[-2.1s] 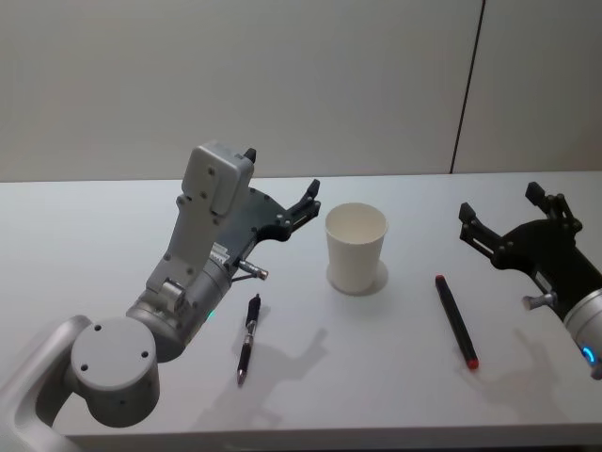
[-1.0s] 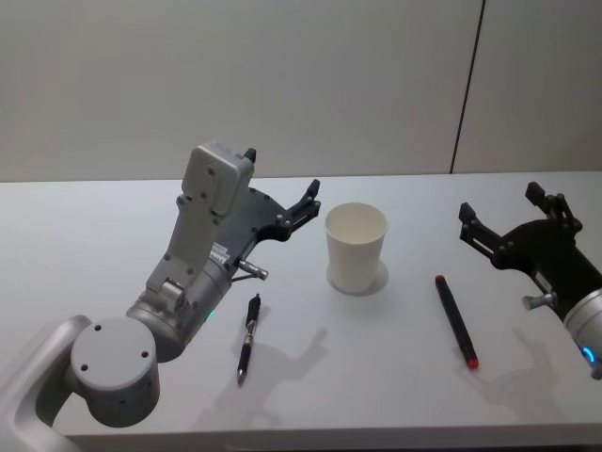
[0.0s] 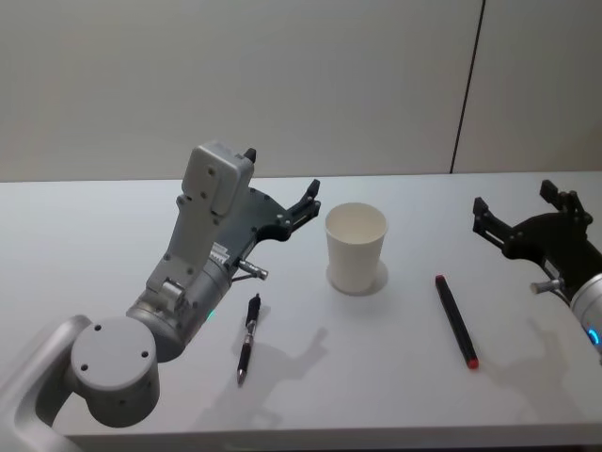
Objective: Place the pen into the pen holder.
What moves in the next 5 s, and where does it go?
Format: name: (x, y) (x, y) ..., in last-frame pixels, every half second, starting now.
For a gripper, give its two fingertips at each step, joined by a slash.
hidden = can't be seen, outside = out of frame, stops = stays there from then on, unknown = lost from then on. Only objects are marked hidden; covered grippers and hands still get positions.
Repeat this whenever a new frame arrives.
black marker with red ends: (456, 322) (456, 322) (456, 322) (456, 322) (456, 322) (456, 322) (456, 322) (454, 321) (446, 323) (446, 309) (445, 267)
robot's right gripper: (476, 204)/(540, 187) (488, 224)/(549, 212) (477, 259)/(536, 249) (450, 280)/(507, 270) (433, 286)/(489, 278) (422, 293)/(477, 287) (413, 295)/(466, 290) (419, 299)/(450, 295) (430, 301)/(441, 299) (431, 285)/(441, 283) (430, 246)/(441, 245)

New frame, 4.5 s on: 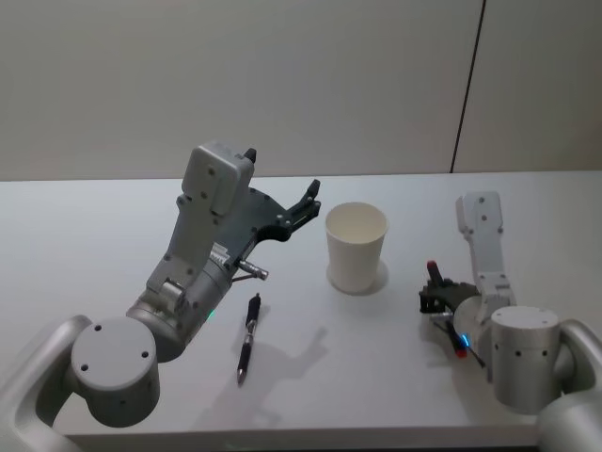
black marker with red ends: (446, 309) (445, 267) (444, 225) (430, 189) (407, 158) (385, 127) (366, 135) (356, 152) (353, 165) (351, 175) (349, 201)
robot's right gripper: (431, 285)/(441, 283) (430, 246)/(441, 245) (429, 200)/(441, 199) (425, 145)/(437, 143) (402, 98)/(415, 94) (369, 99)/(380, 94) (347, 118)/(358, 112) (337, 133)/(347, 128) (334, 146)/(344, 141) (332, 156)/(342, 151) (325, 162)/(345, 151)

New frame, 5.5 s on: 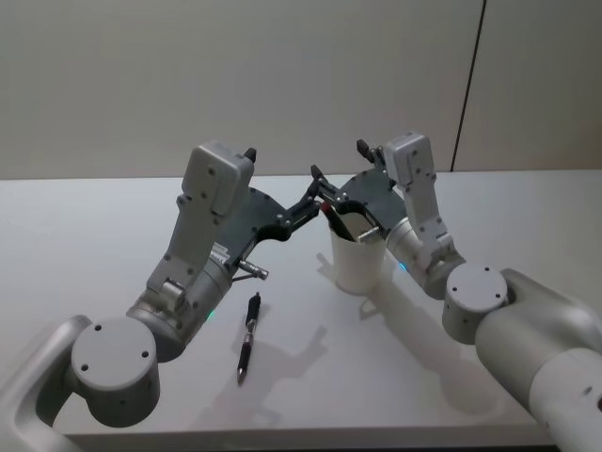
robot's left gripper: (250, 159)/(310, 190) (250, 159)/(310, 190) (250, 159)/(310, 190) (250, 159)/(310, 190) (250, 159)/(310, 190) (250, 159)/(310, 190) (250, 159)/(310, 190) (250, 159)/(310, 190) (247, 163)/(307, 192) (223, 194)/(284, 212) (212, 240)/(271, 249)
robot's right gripper: (314, 169)/(356, 145) (315, 157)/(364, 131) (328, 113)/(383, 90) (349, 76)/(409, 54) (391, 79)/(454, 67) (447, 104)/(510, 102) (485, 123)/(549, 126) (505, 133)/(570, 138) (510, 136)/(575, 142) stops

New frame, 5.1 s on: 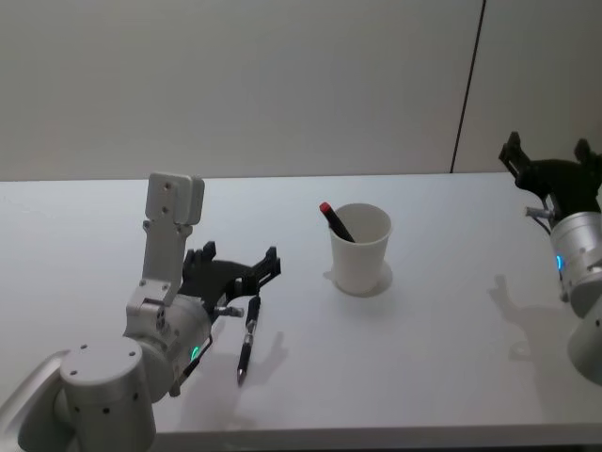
black and silver ballpoint pen: (248, 339) (248, 339) (248, 339) (248, 339) (247, 339) (245, 339) (245, 335) (242, 320) (225, 273) (217, 228) (222, 188)
robot's left gripper: (211, 252)/(270, 259) (211, 305)/(268, 308) (214, 331)/(270, 338) (216, 343)/(267, 352) (224, 348)/(253, 354) (228, 351)/(244, 354) (234, 351)/(243, 353) (231, 331)/(240, 333) (212, 287)/(221, 289) (203, 246)/(212, 248) (206, 202)/(216, 206)

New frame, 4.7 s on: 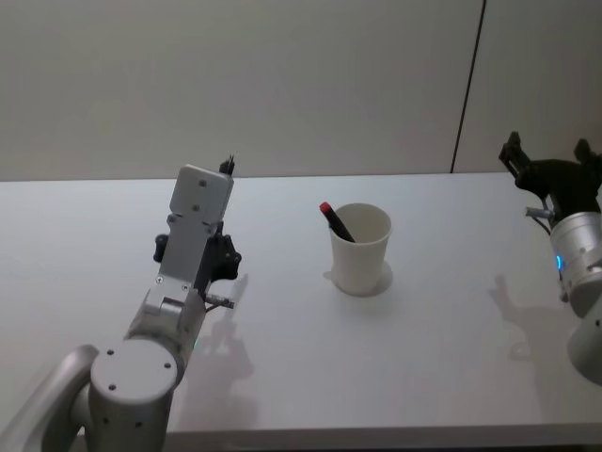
black and silver ballpoint pen: (215, 211) (226, 173) (240, 159) (254, 152) (269, 146) (282, 141) (292, 139) stops
robot's left gripper: (202, 227)/(212, 230) (209, 189)/(219, 193) (222, 174)/(231, 179) (230, 167)/(239, 172) (245, 159)/(255, 165) (264, 156)/(274, 162) (268, 154)/(278, 162) stops
robot's right gripper: (513, 137)/(577, 143) (513, 137)/(577, 143) (513, 137)/(577, 143) (513, 137)/(577, 143) (513, 137)/(577, 143) (513, 137)/(577, 143) (513, 137)/(577, 143) (497, 135)/(561, 138) (467, 133)/(528, 130) (437, 136)/(493, 127) (428, 133)/(485, 124)

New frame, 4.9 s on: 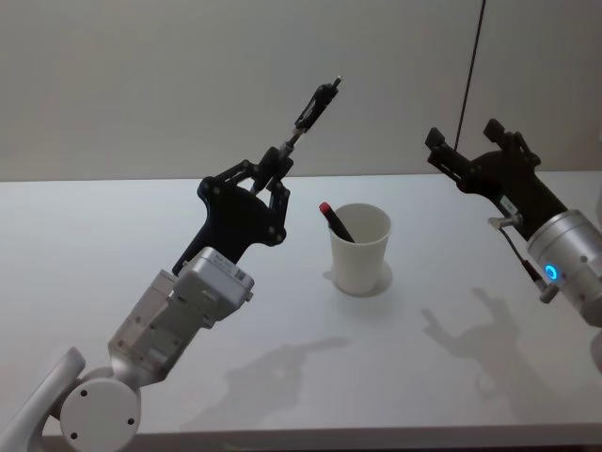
robot's right gripper: (431, 134)/(487, 125) (414, 130)/(471, 117) (394, 128)/(450, 111) (362, 138)/(414, 115) (331, 144)/(376, 118) (329, 130)/(369, 106) (339, 117)/(374, 96) (320, 114)/(355, 95) (294, 112)/(331, 94) (288, 106)/(311, 97) (295, 102)/(302, 100)

